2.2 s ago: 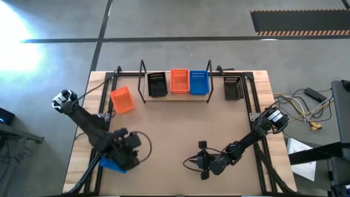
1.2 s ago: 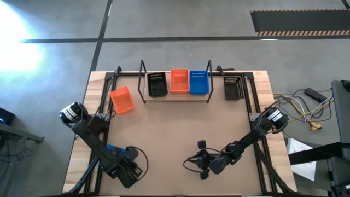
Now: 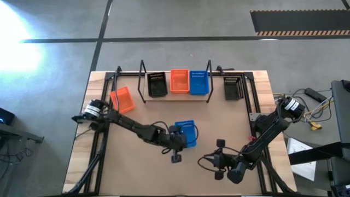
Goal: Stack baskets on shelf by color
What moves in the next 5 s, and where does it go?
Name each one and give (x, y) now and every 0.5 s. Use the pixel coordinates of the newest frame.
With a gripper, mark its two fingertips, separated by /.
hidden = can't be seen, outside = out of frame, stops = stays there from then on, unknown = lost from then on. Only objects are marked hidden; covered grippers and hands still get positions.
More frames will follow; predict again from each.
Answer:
blue plastic basket: (186, 134) (187, 133) (188, 129) (188, 124) (189, 120) (194, 102) (198, 84) (200, 77) (200, 81) stops
robot's left gripper: (187, 146)/(187, 146) (190, 143)/(190, 145) (181, 144)/(182, 150) (163, 143)/(165, 148) stops
robot's right gripper: (204, 158)/(204, 156) (198, 153)/(199, 150) (188, 151)/(188, 144) (185, 148)/(185, 145) (189, 131)/(189, 131) (190, 88)/(190, 88) (197, 87)/(197, 87) (200, 88)/(200, 88) (198, 91)/(199, 89) (197, 92)/(198, 87) (196, 96)/(196, 91)

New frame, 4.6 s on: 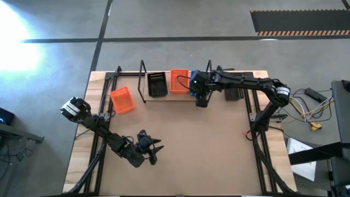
orange plastic basket: (122, 100) (122, 100) (122, 100) (122, 100) (122, 100) (122, 100) (122, 100) (122, 100) (122, 101) (126, 112) (150, 132)
robot's left gripper: (162, 141)/(164, 146) (162, 141)/(164, 146) (162, 141)/(164, 146) (162, 141)/(164, 146) (163, 140)/(165, 146) (159, 136)/(161, 141) (131, 121)/(135, 125) (122, 109)/(126, 113) (125, 108)/(129, 111) (131, 122)/(132, 122) (151, 154)/(151, 154)
robot's right gripper: (196, 93)/(197, 88) (196, 96)/(197, 91) (196, 94)/(196, 93) (198, 90)/(198, 90) (191, 91)/(192, 86) (189, 91)/(190, 86) (187, 130)/(187, 126) (193, 151)/(193, 150) (191, 150)/(191, 148) (191, 150)/(191, 149) (206, 161)/(206, 159)

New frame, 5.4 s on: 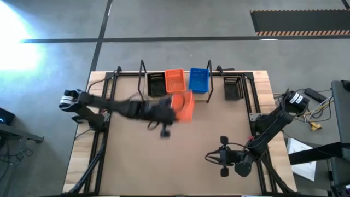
orange plastic basket: (182, 106) (174, 83) (175, 78) (177, 77) (175, 77) (176, 78) (178, 80) stops
robot's left gripper: (179, 119)/(179, 119) (174, 90)/(174, 90) (175, 88)/(175, 88) (177, 89)/(177, 89) (177, 87)/(177, 87) (177, 86)/(177, 89) (180, 89)/(180, 89) (182, 88)/(182, 90) (179, 87)/(179, 93) (179, 92)/(179, 95) (178, 89)/(177, 90)

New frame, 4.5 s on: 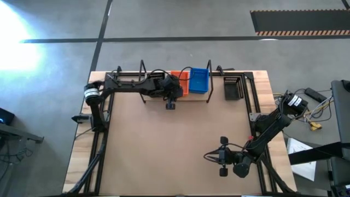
robot's left gripper: (179, 92)/(179, 95) (178, 89)/(177, 90) (177, 88)/(177, 90) (182, 85)/(183, 90) (194, 86)/(194, 91) (194, 88)/(194, 91) (195, 89)/(195, 92) (192, 85)/(192, 90) (179, 112)/(179, 118) (177, 139)/(176, 145) (176, 142)/(175, 148)
robot's right gripper: (208, 157)/(208, 155) (208, 157)/(208, 155) (208, 157)/(208, 155) (208, 156)/(208, 154) (207, 155)/(207, 153) (207, 155)/(208, 153) (207, 155)/(208, 153) (208, 151)/(209, 150) (224, 114)/(224, 113) (227, 103)/(227, 102) (228, 102)/(232, 97)

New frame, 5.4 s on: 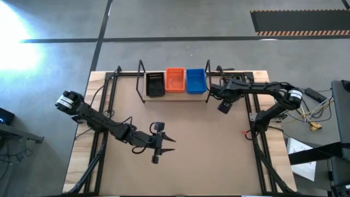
black plastic basket: (234, 88) (234, 88) (232, 102) (225, 117) (187, 129) (155, 129) (146, 129) (146, 129) (146, 129) (146, 129) (149, 133)
robot's left gripper: (176, 142)/(175, 149) (175, 143)/(175, 149) (175, 144)/(174, 151) (172, 148)/(171, 155) (149, 151)/(150, 158) (143, 156)/(144, 163) (143, 156)/(144, 163) (146, 157)/(147, 164) (158, 146)/(160, 153) (150, 138)/(151, 143) (151, 140)/(152, 144)
robot's right gripper: (227, 101)/(231, 96) (228, 101)/(231, 96) (228, 102)/(228, 101) (218, 126)/(219, 126) (181, 142)/(181, 142) (151, 137)/(151, 137) (155, 144)/(154, 139) (177, 154)/(177, 151) (191, 153)/(190, 151) (190, 153)/(190, 152) (195, 163)/(195, 161)

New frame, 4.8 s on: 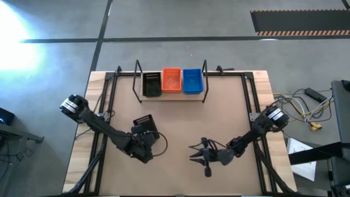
black plastic basket: (146, 129) (153, 138) (153, 114) (151, 87) (151, 82) stops
robot's left gripper: (151, 139)/(153, 145) (153, 146)/(153, 146) (154, 135)/(154, 135) (153, 93)/(153, 93) (151, 94)/(151, 94) (152, 91)/(152, 93) (152, 91)/(153, 96) (151, 92)/(152, 94) (152, 91)/(152, 93) (171, 84)/(172, 84) (181, 86)/(181, 86)
robot's right gripper: (189, 158)/(189, 157) (203, 155)/(203, 153) (202, 154)/(202, 153) stops

